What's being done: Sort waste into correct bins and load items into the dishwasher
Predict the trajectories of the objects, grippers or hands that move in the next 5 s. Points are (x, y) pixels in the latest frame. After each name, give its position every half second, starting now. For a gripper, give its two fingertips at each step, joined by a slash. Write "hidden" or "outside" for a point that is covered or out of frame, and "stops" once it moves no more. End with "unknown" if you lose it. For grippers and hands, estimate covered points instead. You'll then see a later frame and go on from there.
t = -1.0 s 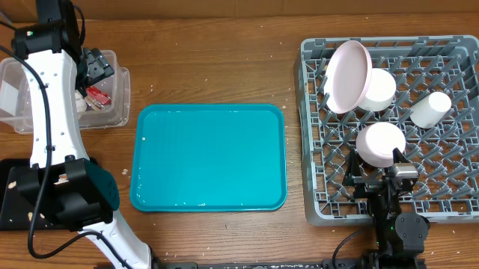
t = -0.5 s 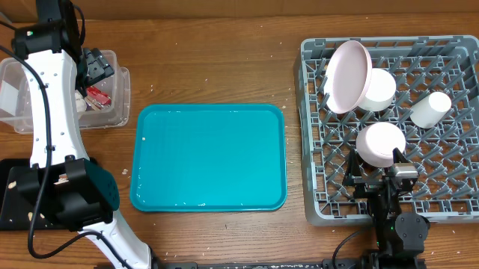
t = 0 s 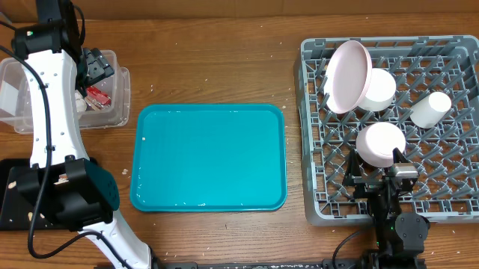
robot's left gripper: (63, 97)/(100, 76) (71, 106)/(108, 86) (106, 112)/(143, 98) (129, 176)/(163, 164) (135, 173)/(170, 166) (138, 168)/(173, 165) (138, 157)/(176, 158) stops

